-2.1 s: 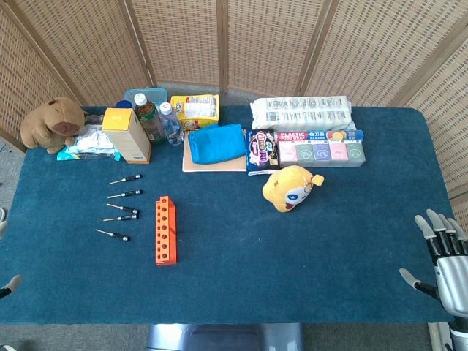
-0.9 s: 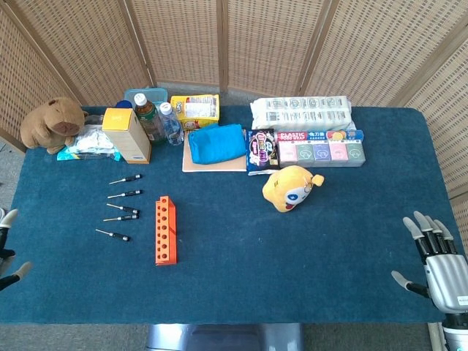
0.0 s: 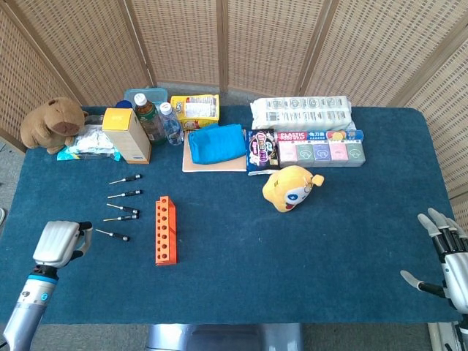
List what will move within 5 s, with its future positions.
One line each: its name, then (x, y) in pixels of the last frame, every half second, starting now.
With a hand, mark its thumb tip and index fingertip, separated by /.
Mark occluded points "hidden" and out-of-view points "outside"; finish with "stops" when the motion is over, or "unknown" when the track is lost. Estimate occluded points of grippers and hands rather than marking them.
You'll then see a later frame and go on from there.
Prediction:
left robot hand: (88, 245)/(89, 235) (98, 239)/(105, 225) (106, 240)/(117, 224) (117, 241)/(127, 227) (123, 240)/(131, 228) (125, 240)/(132, 232) (126, 238)/(132, 234) (127, 239)/(132, 235) (125, 240)/(129, 238) (117, 242)/(121, 239) (109, 246)/(114, 241)
right robot hand: (401, 271)/(419, 215) (401, 272)/(417, 216) (400, 272)/(417, 216) (400, 273)/(417, 216) (399, 274)/(415, 216) (400, 274)/(416, 216) (400, 274)/(416, 216) (401, 274)/(417, 216) (400, 275)/(416, 217) (398, 276)/(413, 218) (397, 277)/(410, 219)

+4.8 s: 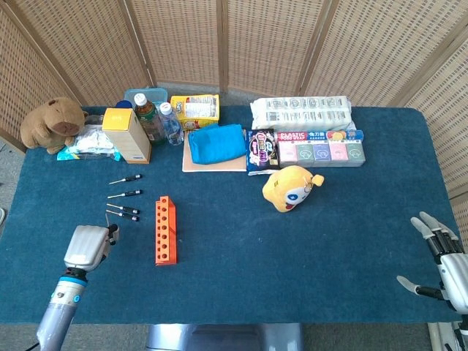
small black-handled screwdriver: (110, 230) (109, 239) (118, 247) (126, 250) (138, 252) (148, 252) (144, 257) (141, 252) (146, 252) (148, 253) (150, 255)
left robot hand: (111, 243)/(116, 239) (107, 249)/(111, 244) (111, 260)/(116, 254) (117, 259)/(123, 253) (129, 258)/(135, 252) (139, 257)/(143, 250) (134, 260)/(139, 254) (133, 255)/(137, 249) (138, 255)/(142, 248) (139, 256)/(143, 249) (141, 256)/(145, 250)
right robot hand: (398, 276)/(412, 219) (395, 277)/(408, 219) (392, 278)/(403, 221) (390, 278)/(401, 221) (390, 278)/(401, 221) (389, 279)/(400, 221) (390, 279)/(401, 221) stops

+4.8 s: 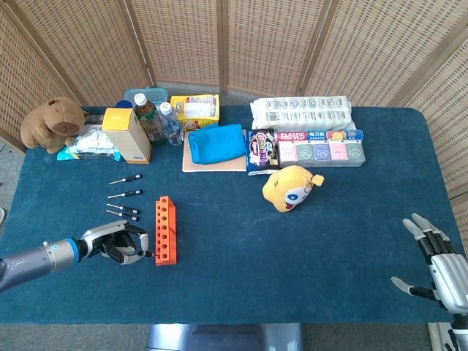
left robot hand: (140, 256)/(145, 250) (142, 256)/(147, 251) (143, 257)/(148, 251) (143, 257)/(148, 251) (143, 258)/(148, 252) (144, 258)/(150, 253) (144, 257)/(149, 252) (143, 257)/(150, 248) (141, 255)/(152, 242) (126, 252)/(138, 222) (96, 250)/(105, 198)

